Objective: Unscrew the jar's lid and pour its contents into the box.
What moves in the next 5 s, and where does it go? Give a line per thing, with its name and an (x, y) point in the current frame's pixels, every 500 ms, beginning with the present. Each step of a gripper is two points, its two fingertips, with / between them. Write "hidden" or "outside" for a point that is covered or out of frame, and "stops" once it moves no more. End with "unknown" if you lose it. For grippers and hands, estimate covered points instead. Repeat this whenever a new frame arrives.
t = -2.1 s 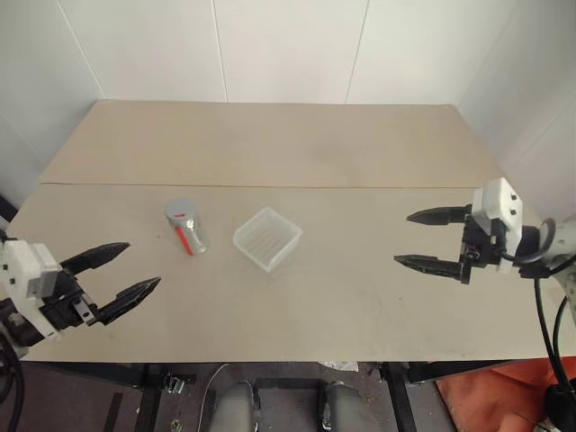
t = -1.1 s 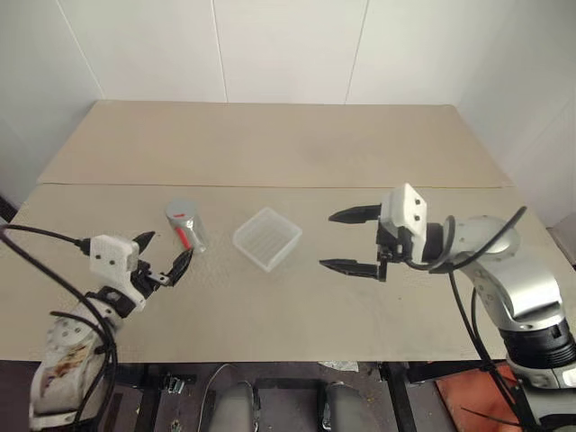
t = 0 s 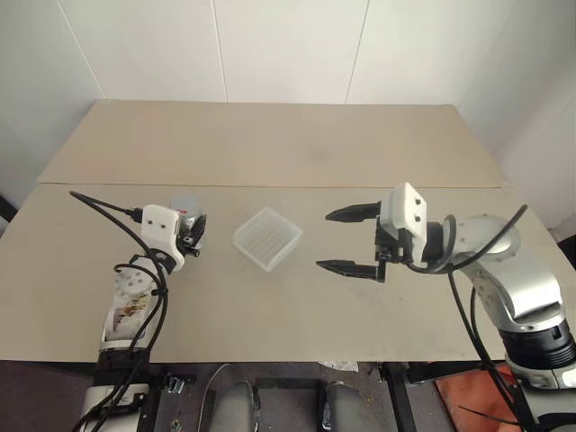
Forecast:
silver jar with red stripe: (189, 229) (216, 216) (245, 208) (250, 218) (250, 232) (242, 220) (241, 213) (229, 213) (226, 213) (238, 211) (236, 212)
grey lid with red mark: (184, 207) (212, 192) (242, 179) (247, 189) (245, 199) (235, 187) (235, 182) (224, 183) (218, 183) (234, 179) (232, 181)
left gripper: (176, 210)/(206, 214) (214, 200)/(233, 213) (262, 193)/(264, 216) (269, 202)/(273, 225) (271, 218)/(271, 244) (260, 203)/(264, 228) (259, 195)/(263, 219) (249, 195)/(253, 219) (247, 196)/(250, 220) (258, 193)/(262, 217) (256, 195)/(259, 218)
right gripper: (325, 217)/(315, 263) (290, 190)/(276, 234) (242, 158)/(224, 197) (233, 170)/(221, 201) (220, 185)/(234, 226) (226, 165)/(231, 210) (223, 153)/(207, 194) (241, 155)/(222, 191) (268, 142)/(247, 177) (229, 150)/(209, 192) (238, 152)/(216, 191)

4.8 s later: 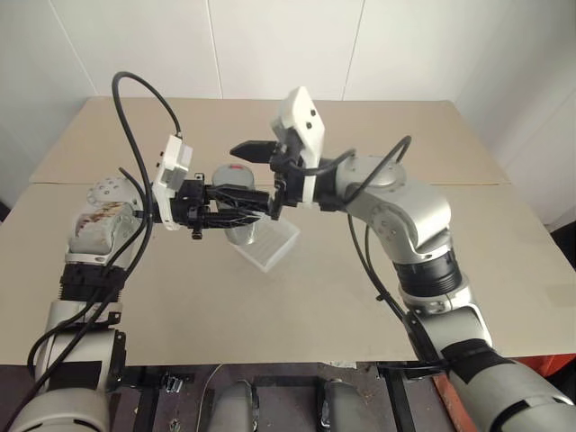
silver jar with red stripe: (238, 211) (234, 213) (234, 214) (234, 215) (230, 219) (225, 194) (223, 160) (252, 178) (239, 174) (216, 198) (217, 217)
grey lid with red mark: (233, 179) (229, 183) (229, 185) (242, 167) (271, 123) (317, 199) (355, 259) stops
left gripper: (257, 193)/(261, 217) (254, 197)/(256, 221) (254, 199)/(256, 222) (254, 201)/(256, 225) (251, 206)/(254, 230) (240, 177)/(243, 202) (240, 145)/(225, 175) (272, 176)/(261, 179) (256, 164)/(237, 184) (211, 185)/(231, 196) (205, 208)/(238, 218)
right gripper: (229, 152)/(207, 191) (251, 152)/(230, 190) (240, 157)/(220, 198) (237, 147)/(218, 181) (261, 108)/(245, 126) (309, 169)/(292, 192) (336, 222)/(325, 252) (318, 219)/(308, 251) (314, 224)/(307, 256) (316, 210)/(305, 241) (317, 203)/(304, 233)

